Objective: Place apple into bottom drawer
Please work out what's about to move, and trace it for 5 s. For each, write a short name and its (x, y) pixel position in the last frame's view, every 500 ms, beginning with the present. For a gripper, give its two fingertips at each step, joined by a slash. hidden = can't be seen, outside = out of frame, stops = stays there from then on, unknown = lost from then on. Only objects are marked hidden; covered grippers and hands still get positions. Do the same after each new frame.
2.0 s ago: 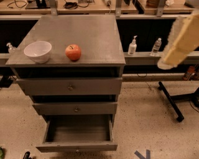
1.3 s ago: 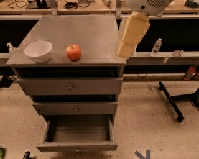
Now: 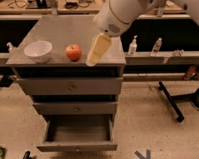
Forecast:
red apple: (73, 52) (73, 52) (73, 52) (73, 52) (73, 52) (73, 52) (73, 52) (72, 52) (72, 53) (71, 50) (71, 43)
robot gripper: (90, 64)/(99, 43) (74, 71)/(86, 45) (66, 71)/(79, 45) (61, 69)/(76, 44) (60, 66)/(77, 42) (59, 63)/(79, 41) (61, 59)/(76, 44) (64, 55)/(72, 46) (64, 55)/(71, 46) (64, 53)/(70, 44) (64, 47)/(69, 37)

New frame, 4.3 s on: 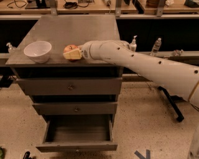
red apple: (72, 53) (71, 46) (71, 39) (69, 41) (73, 51) (73, 55) (73, 57) (68, 56) (63, 61) (61, 68) (62, 74)
robot gripper: (64, 55)/(70, 47) (64, 49)/(69, 40) (63, 43)/(68, 33) (62, 45)/(67, 35) (66, 55)/(71, 44) (67, 60)/(71, 49) (67, 63)/(70, 50) (63, 64)/(65, 50) (61, 70)/(61, 54) (59, 78)/(59, 61) (60, 83)/(61, 67)

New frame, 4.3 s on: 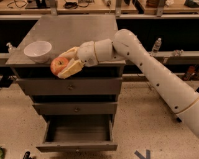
red apple: (60, 66) (62, 72) (64, 78) (67, 85) (72, 94) (77, 107) (80, 113) (81, 111) (80, 111) (85, 117) (87, 122)
robot gripper: (59, 76)/(58, 59) (60, 81)/(60, 65) (60, 86)/(62, 71) (63, 93)/(65, 78) (68, 102)/(71, 87) (74, 114)/(75, 101) (77, 120)/(79, 107) (77, 118)/(79, 106) (77, 117)/(79, 106) (82, 123)/(84, 112) (84, 128)/(86, 117)

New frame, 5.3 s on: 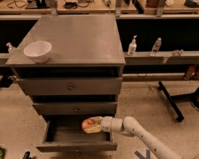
red apple: (88, 125) (88, 123) (89, 123) (90, 124) (91, 125) (91, 126) (91, 128) (91, 130) (91, 131) stops
robot gripper: (86, 130)/(87, 120) (84, 128)/(88, 118) (85, 128)/(90, 118) (86, 129)/(91, 119) (87, 130)/(92, 120) (87, 131)/(92, 121) (87, 133)/(93, 123) (88, 135)/(93, 125) (88, 136)/(93, 126) stops

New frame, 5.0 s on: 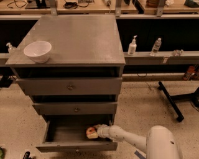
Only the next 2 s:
robot gripper: (88, 136)/(93, 127) (88, 135)/(95, 124) (88, 135)/(97, 123) (88, 137)/(99, 122) (88, 138)/(100, 121)

